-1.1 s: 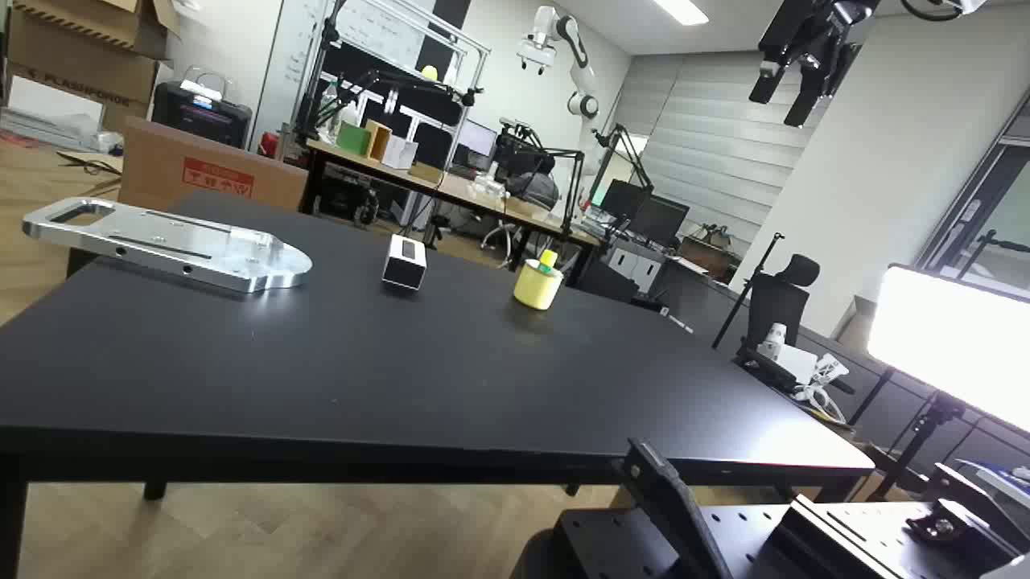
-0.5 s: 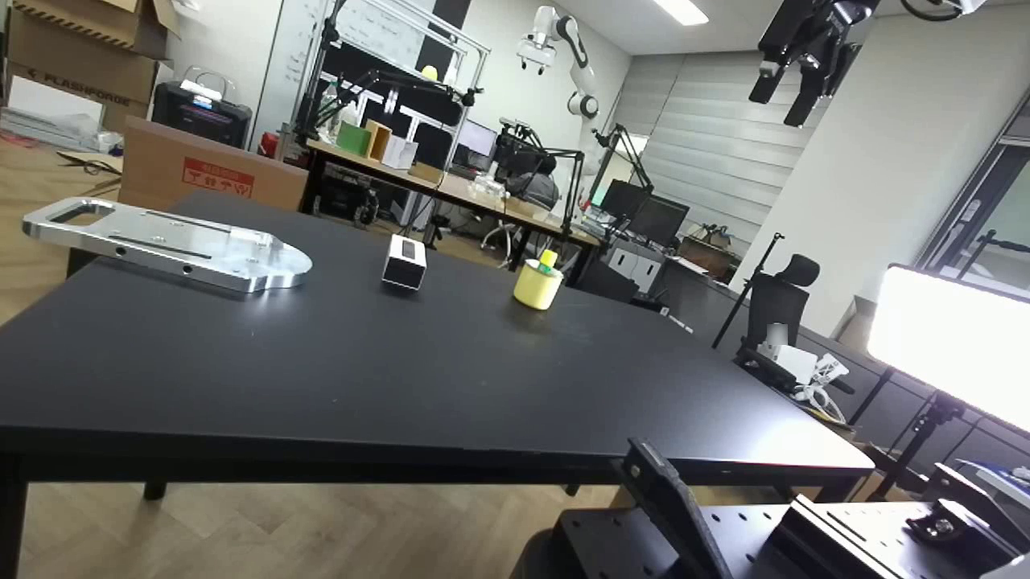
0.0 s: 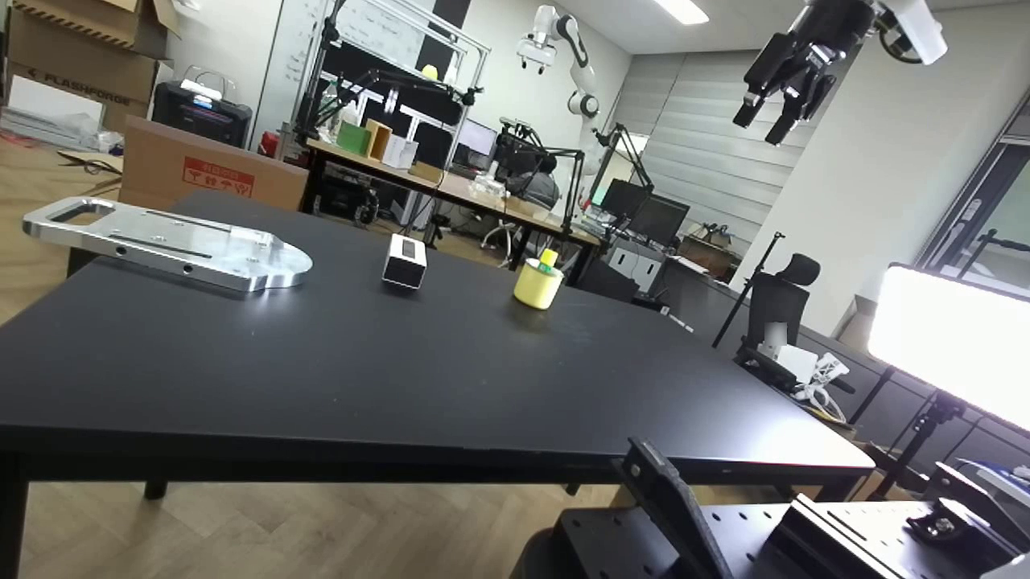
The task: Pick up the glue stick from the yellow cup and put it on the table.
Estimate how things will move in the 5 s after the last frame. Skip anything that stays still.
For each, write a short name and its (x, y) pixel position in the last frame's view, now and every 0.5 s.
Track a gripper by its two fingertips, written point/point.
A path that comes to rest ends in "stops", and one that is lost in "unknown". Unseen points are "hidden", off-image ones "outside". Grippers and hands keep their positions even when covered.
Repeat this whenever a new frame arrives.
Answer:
green and yellow glue stick: (541, 275) (541, 275) (541, 275) (541, 275) (541, 275) (541, 275) (541, 275) (541, 275) (541, 275) (546, 266) (555, 252)
gripper: (768, 143)/(740, 127) (731, 192)/(702, 172) (701, 201)/(673, 180) (700, 198)/(672, 178) (673, 208)/(646, 189) (629, 222)/(603, 209) (592, 226)/(568, 216) (574, 240)/(551, 232) (566, 253)/(544, 246) (554, 260)/(542, 257) (558, 252)/(550, 249)

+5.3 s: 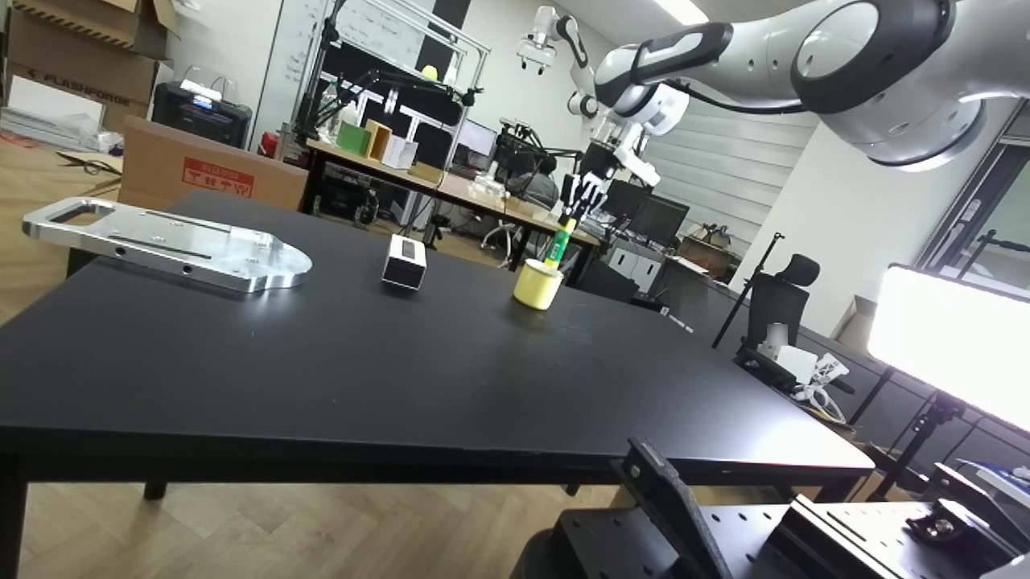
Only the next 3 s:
green and yellow glue stick: (560, 244) (611, 204) (660, 236) (708, 285) (735, 327) (735, 349) (736, 354)
gripper: (571, 227)/(563, 224) (621, 184)/(613, 180) (686, 207)/(677, 202) (743, 272)/(732, 266) (751, 318)/(739, 312) (749, 339)/(737, 334) (754, 342)/(736, 333)

